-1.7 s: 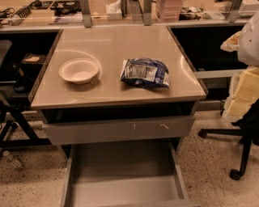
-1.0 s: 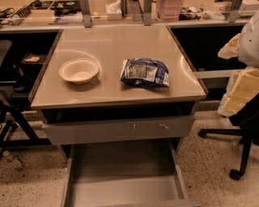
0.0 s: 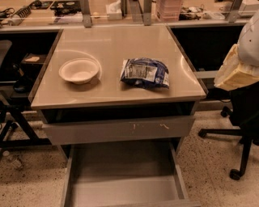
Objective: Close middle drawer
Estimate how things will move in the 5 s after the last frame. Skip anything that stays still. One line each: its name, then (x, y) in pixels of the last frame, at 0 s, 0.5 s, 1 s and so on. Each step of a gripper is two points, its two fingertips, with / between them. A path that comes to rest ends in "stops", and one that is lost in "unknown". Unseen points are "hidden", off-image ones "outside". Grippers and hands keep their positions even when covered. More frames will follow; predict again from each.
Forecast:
gripper: (214, 82)/(215, 86) (226, 94)/(227, 98) (231, 126)/(233, 130) (231, 155)/(232, 160) (223, 168)/(225, 174) (213, 184)/(215, 188) (203, 198)/(205, 200) (196, 205)/(198, 205) (189, 205)/(190, 205) (184, 205)/(186, 205) (183, 205)/(184, 205)

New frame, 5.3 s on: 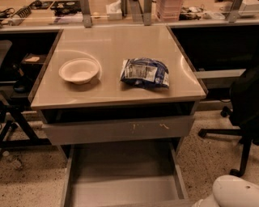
gray wooden drawer: (124, 178) (124, 178) (124, 178) (124, 178) (124, 178) (124, 178) (124, 178) (124, 178) (124, 177) (123, 168) (123, 168)
gripper: (182, 205)/(184, 205) (178, 205)/(180, 205) (175, 205)/(176, 205) (171, 205)/(172, 205) (167, 205)/(168, 205) (164, 205)/(166, 205) (163, 205)/(165, 205) (164, 205)/(164, 205) (165, 205)/(164, 205) (170, 196)/(167, 205) (167, 200)/(165, 205)

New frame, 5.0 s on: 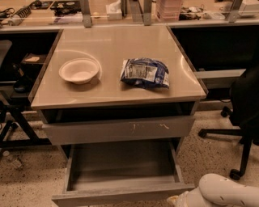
gray wooden drawer: (123, 168) (123, 168) (123, 168) (123, 168) (123, 168) (123, 168) (123, 168) (123, 168) (123, 168) (122, 161) (121, 154)
gripper: (167, 200)/(165, 205) (164, 205)/(165, 205) (163, 205)/(165, 205) (160, 205)/(161, 205) (157, 202)/(158, 205) (156, 200)/(157, 203) (154, 198)/(155, 201) (153, 197)/(154, 200) (153, 197)/(154, 200) (157, 186)/(155, 204) (160, 175)/(157, 205)

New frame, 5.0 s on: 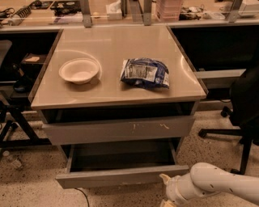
gripper: (160, 175)/(157, 205) (158, 178)/(155, 205) (155, 187)/(153, 205) (153, 194)/(154, 202) (153, 195)/(154, 198) (152, 191)/(153, 194) (150, 187)/(151, 190) (148, 184)/(149, 187) (146, 181)/(147, 184) stops

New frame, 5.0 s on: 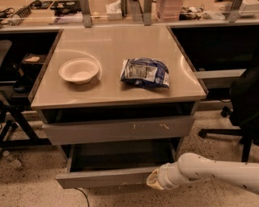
gray wooden drawer: (121, 154) (121, 149) (121, 144) (121, 144) (121, 144) (121, 144) (121, 144) (121, 144) (121, 144) (121, 144) (120, 141)
gripper: (146, 181)/(147, 184) (150, 171)/(148, 195) (153, 161)/(149, 205) (150, 169)/(146, 196) (146, 179)/(146, 186) (146, 180)/(146, 184) (144, 175)/(144, 178) (143, 172)/(143, 174) (142, 169)/(142, 172) (142, 169)/(142, 172) (145, 162)/(143, 182)

